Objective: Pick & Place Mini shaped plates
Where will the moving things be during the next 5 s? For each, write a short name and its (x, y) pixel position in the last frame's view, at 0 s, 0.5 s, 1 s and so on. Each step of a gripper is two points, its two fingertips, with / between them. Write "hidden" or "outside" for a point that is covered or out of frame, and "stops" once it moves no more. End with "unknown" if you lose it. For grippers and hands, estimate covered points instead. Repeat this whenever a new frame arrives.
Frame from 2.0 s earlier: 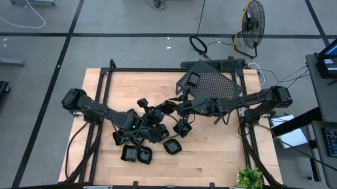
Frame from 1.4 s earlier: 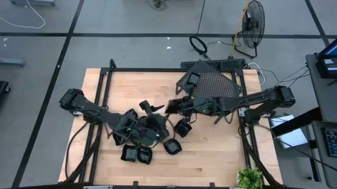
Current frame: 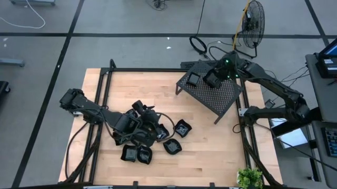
small black plate: (161, 133) (161, 133) (161, 133) (161, 133) (160, 132) (160, 127) (167, 109) (170, 106) (173, 115) (175, 114) (178, 117)
robot's left gripper: (156, 106)/(161, 114) (156, 107)/(161, 115) (156, 119)/(160, 127) (157, 120)/(160, 127) (156, 123)/(158, 128) (158, 124)/(158, 124) (166, 102)/(166, 102) (169, 103)/(169, 103) (170, 112)/(170, 112) (173, 113)/(173, 113) (174, 116)/(177, 119)
robot's right gripper: (214, 74)/(215, 73) (215, 70)/(218, 67) (208, 79)/(209, 75) (202, 87)/(203, 82) (201, 87)/(201, 83) (201, 87)/(201, 82) (196, 101)/(196, 96) (188, 114)/(188, 108) (181, 118)/(182, 112) (181, 113)/(182, 108) (181, 111)/(181, 111)

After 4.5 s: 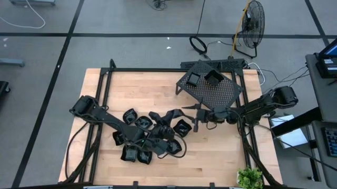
small black plate: (175, 114) (178, 117) (189, 104) (206, 81) (211, 77) (212, 78) stops
robot's left gripper: (173, 113)/(173, 113) (174, 116)/(177, 119) (160, 118)/(168, 127) (162, 115)/(167, 123) (163, 112)/(168, 119) (160, 114)/(165, 120) (160, 114)/(165, 120) (161, 114)/(166, 120) (161, 114)/(166, 121) (163, 118)/(168, 124) (170, 120)/(174, 125)
robot's right gripper: (181, 113)/(182, 108) (181, 111)/(181, 111) (200, 86)/(200, 86) (215, 75)/(215, 75) (221, 70)/(221, 70) (220, 72)/(220, 72) (220, 74)/(222, 71) (214, 71)/(217, 68) (214, 69)/(218, 65) (209, 74)/(212, 71) (204, 81)/(205, 76)

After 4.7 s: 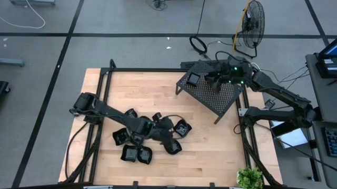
small black plate: (182, 128) (181, 129) (178, 129) (173, 124) (167, 119) (171, 115) (174, 117) (174, 119) (174, 119) (174, 121) (175, 122)
robot's left gripper: (172, 123)/(176, 130) (172, 120)/(176, 126) (176, 123)/(179, 129) (176, 126)/(177, 127) (166, 111)/(166, 111) (173, 109)/(173, 109) (175, 114)/(175, 114) (174, 113)/(174, 113) (175, 115)/(175, 115) (177, 117)/(178, 117) (180, 119)/(183, 125)
robot's right gripper: (206, 77)/(208, 73) (203, 82)/(204, 78) (203, 83)/(204, 78) (202, 83)/(204, 78) (197, 94)/(197, 89) (186, 124)/(186, 119) (182, 123)/(183, 117) (184, 123)/(185, 118) (181, 119)/(183, 114) (181, 120)/(181, 120) (181, 119)/(181, 119)

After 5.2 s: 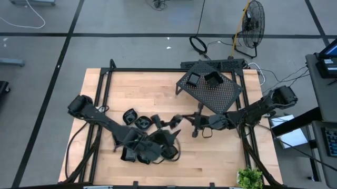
small black plate: (176, 121) (200, 85) (211, 80) stops
small black plate: (121, 137) (121, 137) (121, 137) (121, 137) (121, 137) (121, 137) (121, 137) (121, 137) (121, 136) (119, 131) (138, 122)
robot's left gripper: (177, 121)/(181, 130) (162, 124)/(167, 133) (163, 121)/(168, 130) (163, 121)/(168, 129) (163, 121)/(168, 129) (147, 126)/(153, 134) (115, 139)/(124, 142) (109, 138)/(118, 139) (111, 141)/(119, 141) (114, 137)/(115, 137) (142, 120)/(142, 120)
robot's right gripper: (183, 115)/(183, 115) (211, 82)/(211, 82) (220, 77)/(220, 77) (222, 74)/(222, 74) (222, 73)/(225, 70) (213, 81)/(216, 77) (207, 86)/(209, 82) (204, 89)/(206, 85) (204, 91)/(205, 87) (202, 91)/(204, 87) (195, 110)/(195, 106)

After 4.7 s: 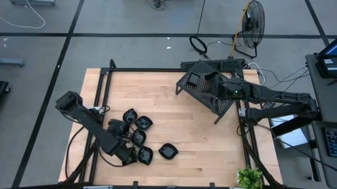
small black plate: (117, 128) (151, 119) (172, 114) (176, 115) (178, 115) (181, 121) (195, 91) (202, 83) (208, 80) (213, 78) (213, 79)
robot's left gripper: (114, 129)/(114, 129) (154, 115)/(154, 115) (167, 109)/(167, 109) (171, 109)/(171, 109) (174, 111)/(174, 111) (176, 115)/(179, 121) (162, 121)/(168, 132) (158, 119)/(164, 127) stops
robot's right gripper: (200, 95)/(200, 92) (195, 119)/(194, 115) (185, 117)/(186, 110) (180, 118)/(182, 110) (181, 114)/(181, 111) (181, 114)/(181, 114) (194, 88)/(194, 88) (219, 74)/(219, 74) (218, 74)/(219, 74) (219, 73)/(220, 72) (214, 73)/(218, 69)

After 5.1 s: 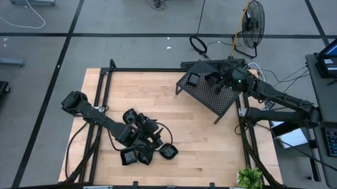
small black plate: (128, 156) (128, 156) (127, 157) (124, 159) (123, 160) (123, 160) (125, 160) (146, 145) (169, 125) (176, 114) (177, 114)
robot's left gripper: (158, 120)/(164, 127) (142, 140)/(146, 147) (125, 141)/(130, 148) (121, 145)/(127, 152) (108, 156)/(116, 158) (112, 157)/(119, 159) (118, 158)/(118, 158) (145, 141)/(145, 141) (169, 110)/(169, 110) (178, 108)/(178, 108) (177, 108)/(177, 108)
robot's right gripper: (210, 76)/(214, 72) (203, 88)/(205, 83) (202, 88)/(204, 84) (202, 88)/(204, 84) (202, 89)/(204, 85) (202, 89)/(204, 85) (202, 89)/(204, 85) (197, 108)/(197, 103) (193, 120)/(193, 114) (185, 118)/(186, 108) (179, 115)/(182, 107)

